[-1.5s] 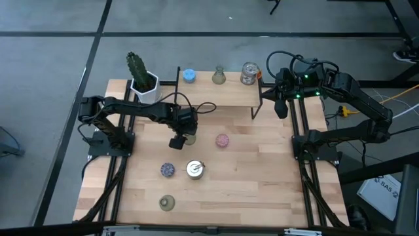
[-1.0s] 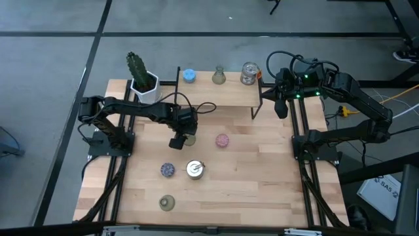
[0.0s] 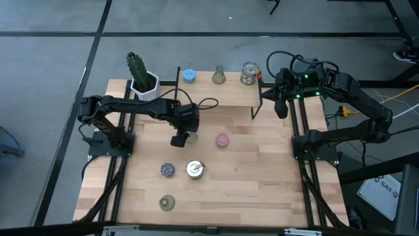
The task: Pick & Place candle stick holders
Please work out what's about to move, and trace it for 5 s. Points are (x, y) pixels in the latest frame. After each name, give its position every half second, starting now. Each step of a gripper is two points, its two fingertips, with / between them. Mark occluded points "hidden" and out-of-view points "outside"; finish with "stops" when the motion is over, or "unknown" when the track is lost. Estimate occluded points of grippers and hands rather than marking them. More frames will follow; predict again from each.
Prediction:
green glass candlestick holder: (191, 136) (195, 131) (200, 127) (202, 114) (205, 102) (206, 90) (206, 85) stops
robot's left gripper: (192, 129)/(190, 136) (196, 126)/(194, 134) (199, 118)/(198, 126) (201, 101)/(202, 108) (205, 93)/(206, 100) (203, 81)/(205, 89) (204, 75)/(207, 82) (205, 74)/(208, 81) stops

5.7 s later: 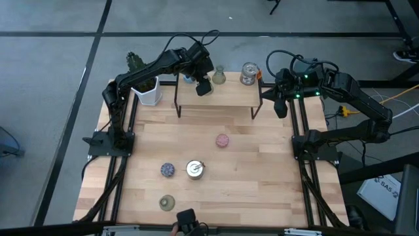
green glass candlestick holder: (207, 87) (207, 87) (207, 87) (207, 87) (209, 86) (214, 86) (218, 86) stops
robot's left gripper: (207, 75)/(210, 84) (206, 71)/(209, 81) (200, 80)/(202, 87) (200, 87)/(200, 90) (203, 83)/(204, 83) (211, 82)/(211, 82) (214, 81)/(214, 81) (211, 87)/(211, 87) (216, 97)/(216, 97) (221, 93)/(221, 93) (222, 91)/(222, 91)

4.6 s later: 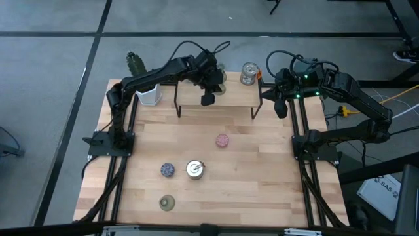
robot's left gripper: (222, 92)/(222, 92) (222, 90)/(222, 90) (222, 88)/(222, 88) (222, 85)/(222, 85) (221, 85)/(221, 85) (221, 85)/(221, 85) (221, 88)/(221, 88) (212, 96)/(212, 96) (198, 111)/(198, 111) (183, 132)/(183, 132) (173, 151)/(173, 151)

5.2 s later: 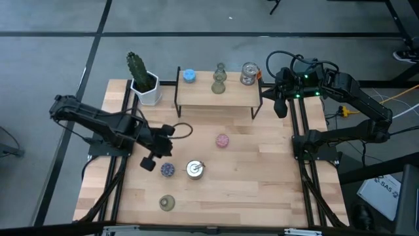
robot's left gripper: (171, 156)/(171, 156) (166, 161)/(165, 164) (168, 158)/(161, 169) (169, 159)/(160, 172) (169, 161)/(159, 175) (168, 162)/(157, 176) (170, 162)/(159, 176) stops

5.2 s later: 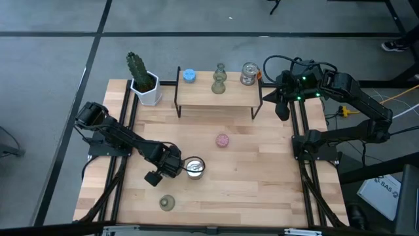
dark blue patterned candle tin: hidden hidden hidden hidden (174, 161) (183, 146) (187, 123) (191, 103) (194, 91) (194, 84) (191, 87)
robot's left gripper: (172, 165)/(163, 177) (172, 164)/(164, 175) (172, 165)/(163, 176) (171, 165)/(162, 175) (177, 155)/(171, 167) (184, 140)/(180, 152) (189, 116)/(188, 128) (188, 97)/(190, 109) (187, 83)/(191, 95) (193, 79)/(199, 89) (187, 83)/(195, 92)

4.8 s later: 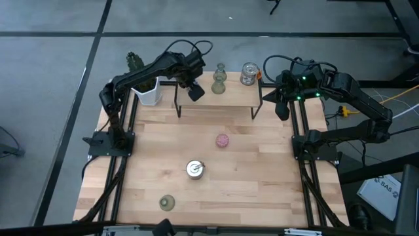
robot's left gripper: (189, 83)/(196, 93) (186, 85)/(193, 94) (186, 86)/(193, 95) (185, 87)/(193, 96) (186, 90)/(193, 98) (185, 88)/(193, 99) (184, 88)/(192, 99) (182, 84)/(190, 95) (188, 92)/(192, 102) (190, 95)/(192, 102) (192, 100)/(193, 103)

